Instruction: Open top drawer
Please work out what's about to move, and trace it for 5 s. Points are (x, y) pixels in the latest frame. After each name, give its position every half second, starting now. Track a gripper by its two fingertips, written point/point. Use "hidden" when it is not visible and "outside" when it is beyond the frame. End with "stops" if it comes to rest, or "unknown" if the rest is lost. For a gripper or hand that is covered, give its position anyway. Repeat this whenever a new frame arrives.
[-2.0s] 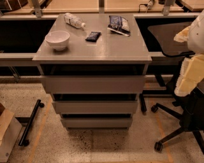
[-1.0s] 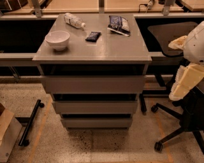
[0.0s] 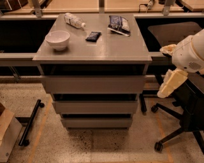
grey top drawer: (93, 78) (93, 78) (93, 78) (93, 78) (93, 78) (93, 78) (93, 78) (93, 79) (93, 82) (92, 85) (92, 87)
robot gripper with yellow fingers: (160, 50)/(160, 96) (155, 57)/(155, 100) (150, 63)/(149, 104) (144, 68)/(143, 105) (137, 72)/(136, 106) (134, 71)/(133, 103) (131, 70)/(130, 100) (131, 75)/(128, 100) (131, 79)/(128, 94) (130, 85)/(129, 98) (131, 87)/(130, 107)

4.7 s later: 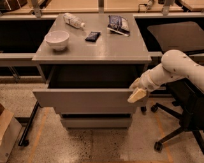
grey top drawer: (92, 86) (92, 87) (92, 89) (92, 90) (92, 90) (92, 90) (92, 90) (92, 90) (92, 91) (92, 93) (91, 98)
robot gripper with yellow fingers: (130, 88)/(129, 101) (131, 87)/(131, 110) (133, 88)/(132, 116) (135, 90)/(132, 120) (135, 90)/(132, 120) (135, 90)/(132, 120) (135, 90)/(132, 120) (135, 90)/(132, 120) (135, 92)/(131, 116) (134, 97)/(131, 113) (132, 108)/(133, 115)

